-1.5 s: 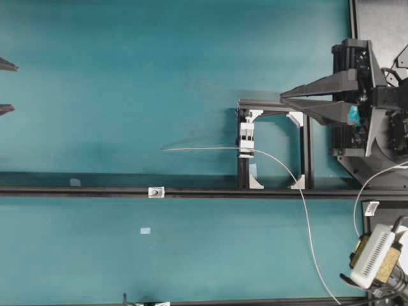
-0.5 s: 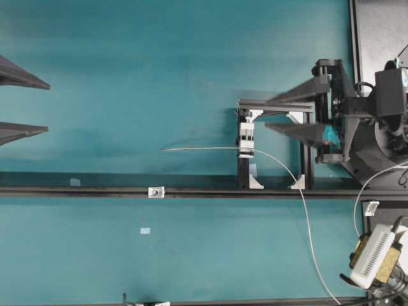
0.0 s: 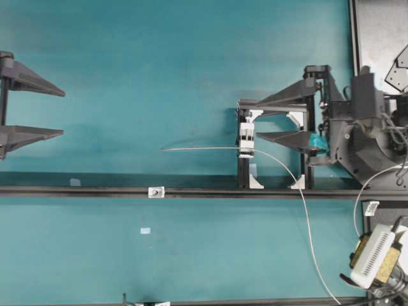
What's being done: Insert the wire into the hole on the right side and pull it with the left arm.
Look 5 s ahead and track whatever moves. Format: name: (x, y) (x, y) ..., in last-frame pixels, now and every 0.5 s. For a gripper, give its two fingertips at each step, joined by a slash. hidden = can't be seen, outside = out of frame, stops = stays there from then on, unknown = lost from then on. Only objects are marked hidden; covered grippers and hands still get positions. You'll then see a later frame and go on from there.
robot's left gripper: (64, 90)/(61, 137) (87, 99)/(86, 143) (95, 104)/(94, 146) (97, 100)/(97, 142) stops
robot's right gripper: (263, 137)/(262, 104) (242, 142)/(242, 110) (222, 148)/(223, 118) (203, 152)/(205, 123) (192, 154)/(194, 125) (190, 155)/(192, 127) (190, 154)/(192, 128) (189, 154)/(191, 129) (188, 153)/(190, 129) (189, 141)/(189, 140) (188, 139)/(188, 138)

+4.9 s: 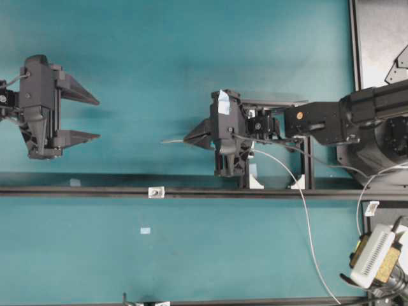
thin white wire: (286, 170) (283, 172) (280, 175) (278, 181) (278, 191) (275, 201) (271, 206) (268, 208) (264, 210) (262, 211) (262, 212)
robot's left gripper: (98, 99)/(99, 140) (93, 95)/(94, 137) (90, 92)/(90, 135) (95, 111)/(94, 153) (104, 125)/(100, 166) (113, 135)/(108, 176) (123, 145)/(117, 186) (126, 153)/(120, 192) (128, 158)/(121, 198) stops
robot's right gripper: (189, 140)/(189, 139) (196, 132)/(196, 131) (204, 130)/(205, 129) (206, 156)/(206, 155) (204, 172)/(204, 171) (205, 186)/(205, 185) (201, 189)/(201, 188) (198, 193)/(198, 192) stops

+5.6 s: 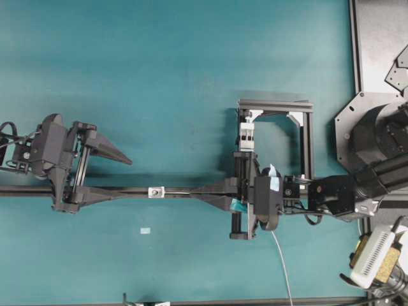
thin white wire: (261, 212) (261, 212) (259, 211) (249, 214) (238, 214) (234, 214) (230, 215) (228, 215) stops
robot's left gripper: (131, 159)/(124, 199) (131, 159)/(124, 199) (131, 159)/(124, 199) (131, 159)/(124, 199) (131, 159)/(123, 199) (131, 159)/(124, 199) (134, 161)/(127, 200) (141, 165)/(136, 202) (142, 176)/(140, 192) (141, 185)/(141, 185) (140, 187)/(140, 187)
robot's right gripper: (196, 195)/(197, 194) (196, 195)/(196, 194) (196, 193)/(196, 193) (186, 195)/(186, 194) (179, 191)/(179, 190) (171, 192)/(171, 191) (168, 194)/(168, 193) stops

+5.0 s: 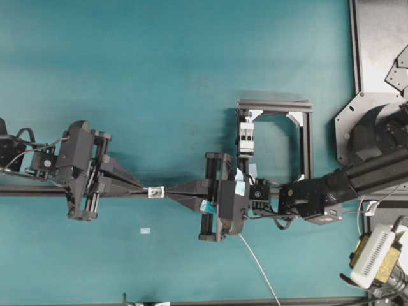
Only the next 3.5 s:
thin white wire: (227, 215) (218, 223) (205, 218) (193, 210) (191, 208) (191, 209) stops
robot's left gripper: (140, 187)/(140, 187) (135, 188)/(135, 188) (95, 182)/(95, 182) (66, 175)/(66, 175) (55, 173)/(55, 173) (59, 169)/(56, 180) (61, 154)/(51, 195) (64, 141)/(58, 182)
robot's right gripper: (168, 194)/(168, 193) (166, 208)/(171, 174) (168, 209)/(173, 175) (169, 208)/(173, 174) (169, 209)/(174, 174) (169, 209)/(174, 175) (169, 209)/(174, 174) (178, 204)/(182, 169)

